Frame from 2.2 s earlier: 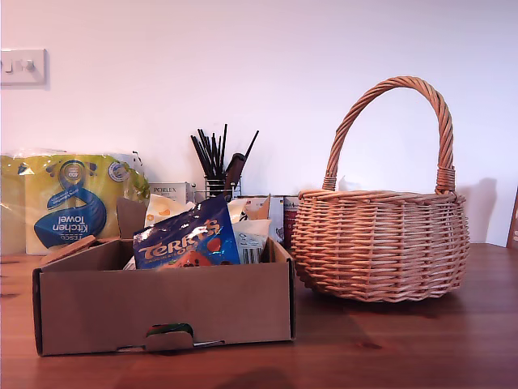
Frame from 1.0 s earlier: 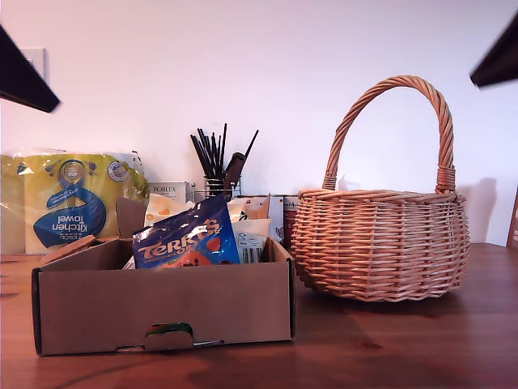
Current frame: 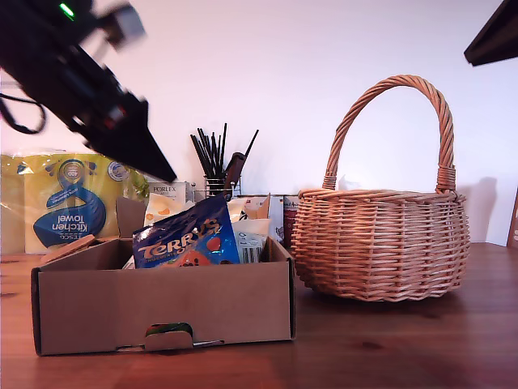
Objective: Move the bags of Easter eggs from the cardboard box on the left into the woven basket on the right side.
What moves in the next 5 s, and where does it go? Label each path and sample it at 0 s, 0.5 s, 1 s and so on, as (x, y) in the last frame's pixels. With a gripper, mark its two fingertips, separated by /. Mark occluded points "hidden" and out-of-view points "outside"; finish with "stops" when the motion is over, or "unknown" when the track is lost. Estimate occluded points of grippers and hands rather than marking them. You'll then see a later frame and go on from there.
blue Terry's chocolate egg bag: (193, 261) (195, 261) (220, 259) (247, 247) (270, 233) (283, 227) (285, 202) (309, 145) (332, 111) (351, 165) (372, 178)
white bag with printed label: (227, 260) (228, 261) hidden hidden (241, 259) (246, 259) (246, 259) (248, 257) stops
red and cream egg bag: (178, 251) (178, 252) (172, 254) (168, 254) (170, 254) (177, 254) (184, 254) stops
cardboard box: (164, 289) (165, 289) (191, 295) (208, 298) (210, 299) (215, 298) (219, 295) stops
left gripper: (172, 180)/(175, 177) (168, 226)/(171, 221) (183, 238)/(173, 232) (220, 218)/(198, 219) (261, 230)/(233, 229) (277, 269)/(248, 255) (275, 231)/(254, 221) (301, 159)/(284, 154) (324, 112)/(314, 109) (343, 160)/(335, 158) (372, 183)/(362, 179)
right gripper: (466, 55)/(471, 63) (464, 71)/(469, 79) (467, 75)/(471, 83) stops

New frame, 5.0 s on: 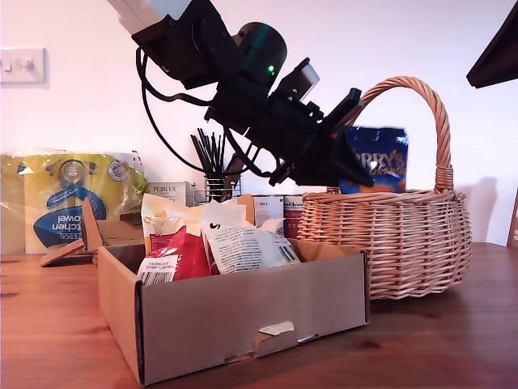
blue Terry's chocolate egg bag: (372, 178) (358, 214) (352, 217) stops
white bag with printed label: (249, 256) (249, 256) (249, 256) (249, 256) (249, 256) (250, 256) (258, 259) (269, 269) (266, 277) (265, 276) (282, 160)
red and cream egg bag: (186, 254) (186, 254) (186, 254) (186, 254) (186, 254) (186, 254) (186, 254) (188, 255) (192, 256) (196, 257) (197, 257)
left gripper: (372, 183)/(362, 179) (367, 181)/(338, 191) (313, 126)/(297, 128) (259, 147)/(253, 147) (227, 169)/(227, 166) (239, 206)/(237, 201) (267, 246)/(260, 240) (280, 274)/(274, 265) (270, 298)/(270, 287) (270, 295)/(270, 285) (276, 165)/(274, 159)

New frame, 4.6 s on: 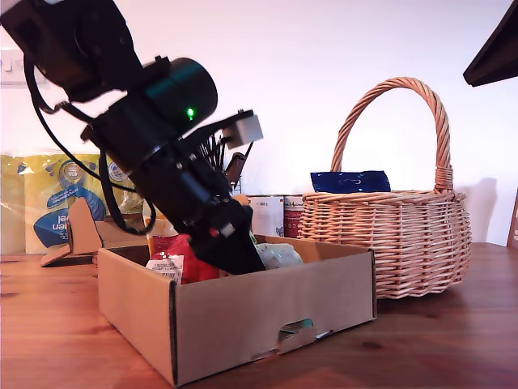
white bag with printed label: (265, 274) (286, 131) (345, 131) (384, 165) hidden hidden hidden hidden hidden hidden hidden
red and cream egg bag: (197, 257) (197, 257) (197, 257) (197, 257) (197, 257) (197, 257) (197, 257) (197, 257) (197, 257) (197, 257) (218, 258)
left gripper: (270, 292)/(270, 284) (278, 134)/(274, 128) (346, 139)/(344, 134) (384, 169)/(387, 163) (410, 185)/(403, 182) (389, 143)/(380, 140) (301, 169)/(296, 166) (165, 150)/(168, 146) (176, 182)/(180, 178) (181, 224)/(185, 220) (202, 223)/(176, 222)

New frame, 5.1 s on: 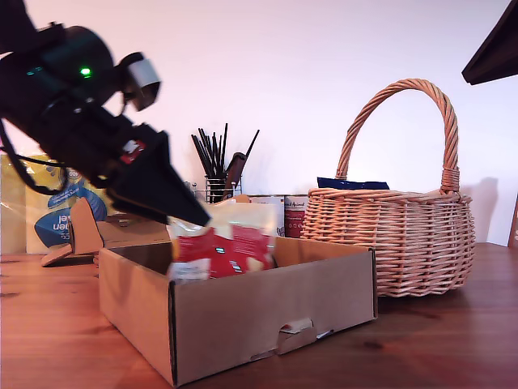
blue Terry's chocolate egg bag: (352, 224) (352, 224) (352, 224) (352, 224) (356, 224) (359, 224) (360, 224) (376, 223) (385, 223) stops
red and cream egg bag: (223, 259) (269, 253) (281, 261) (285, 267) (296, 182) (310, 123) (338, 132) (376, 143) (403, 160) (406, 170) (410, 166)
white and green Galaxy bag: (222, 246) (213, 250) (211, 252) (214, 254) hidden (255, 251) stops
cardboard box: (223, 293) (227, 297) (231, 299) (231, 300) (221, 254) (252, 280) (260, 295) stops
woven basket: (388, 214) (388, 214) (388, 214) (388, 214) (391, 213) (393, 213) (393, 213) (408, 211) (416, 211) stops
left gripper: (206, 223)/(175, 223) (254, 228)/(214, 227) (283, 281)/(251, 267) (294, 294)/(271, 280) (300, 197)/(284, 187) (311, 132)/(300, 126) (337, 140)/(327, 136) (374, 149)/(363, 146) (407, 168)/(386, 173) (426, 175)/(412, 173) (421, 152)/(413, 147)

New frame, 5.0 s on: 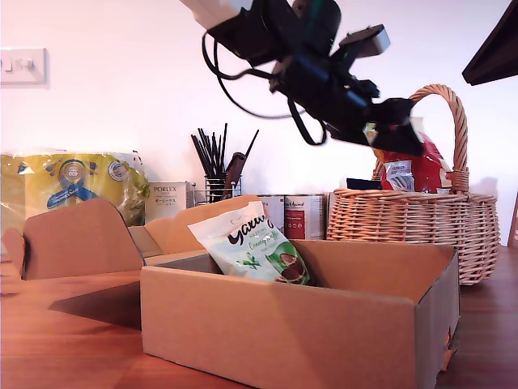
red and cream egg bag: (410, 166) (385, 184) stops
white and green Galaxy bag: (255, 251) (255, 251) (255, 251) (255, 251) (255, 251) (255, 251) (255, 251) hidden (178, 247) (123, 243) (107, 254)
cardboard box: (259, 296) (259, 296) (259, 296) (259, 296) (259, 296) (259, 296) (259, 296) (219, 303) (181, 298) (129, 286) (118, 292)
left gripper: (421, 152)/(413, 147) (359, 144)/(356, 140) (327, 139)/(327, 135) (295, 134)/(297, 130) (245, 181)/(249, 176) (269, 211)/(282, 192) (276, 314)/(299, 270) (269, 321)/(272, 292) (208, 315)/(212, 293) (142, 302)/(148, 284) (74, 343)/(104, 280)
right gripper: (464, 75)/(469, 83) (464, 75)/(469, 83) (468, 84)/(473, 92) (472, 93)/(478, 102) (483, 109)/(491, 118) (483, 109)/(492, 119) (483, 109)/(492, 118) (481, 105)/(489, 115) (476, 89)/(484, 98) (472, 77)/(479, 88) (469, 71)/(476, 82)

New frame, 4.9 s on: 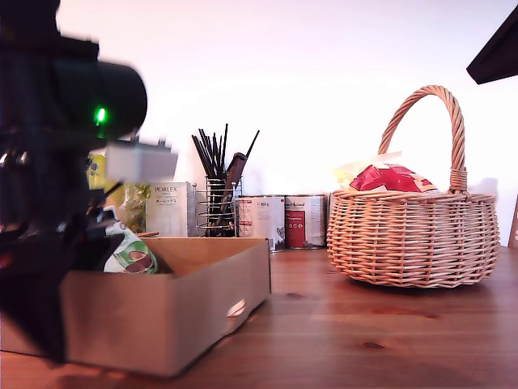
red and cream egg bag: (387, 184) (387, 184) (387, 184) (387, 184) (387, 184) (387, 184) (374, 183) (380, 183) (380, 182) (379, 179) (384, 179)
white and green Galaxy bag: (108, 254) (104, 254) (96, 249) stops
cardboard box: (117, 294) (121, 284) (143, 280) stops
woven basket: (414, 211) (414, 211) (414, 211) (414, 211) (414, 211) (414, 211) (404, 212) (423, 213) (428, 217) (430, 221) (435, 222)
left gripper: (58, 359)/(91, 289) (138, 277)/(158, 248) (145, 271)/(165, 248) (188, 228)/(198, 216) (224, 192)/(228, 188) (236, 186)/(240, 181) (240, 182)/(244, 177) (244, 178)/(248, 173) (244, 178)/(248, 173) (244, 178)/(248, 173) (234, 179)/(238, 174)
right gripper: (469, 70)/(476, 82) (470, 73)/(478, 85) (474, 65)/(480, 74) (464, 68)/(487, 69) (450, 80)/(488, 75) (434, 125)/(466, 120) (432, 126)/(442, 127) (444, 113)/(453, 114) (444, 106)/(455, 109) (455, 108)/(467, 110) outside

